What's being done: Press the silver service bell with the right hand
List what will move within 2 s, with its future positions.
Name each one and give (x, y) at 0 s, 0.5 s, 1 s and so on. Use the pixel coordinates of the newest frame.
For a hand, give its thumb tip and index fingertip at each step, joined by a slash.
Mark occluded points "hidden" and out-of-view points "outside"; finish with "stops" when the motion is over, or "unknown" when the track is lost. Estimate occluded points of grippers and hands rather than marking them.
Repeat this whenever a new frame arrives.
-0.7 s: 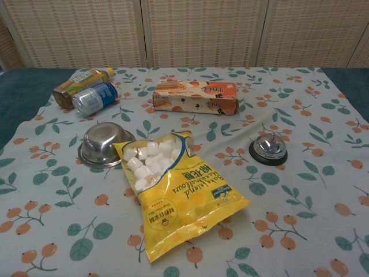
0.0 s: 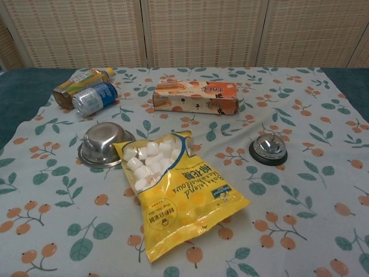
five-fingered robot hand: outside (324, 125)/(280, 113) (294, 133)/(257, 122) (274, 142)/(241, 132) (274, 147)/(242, 137)

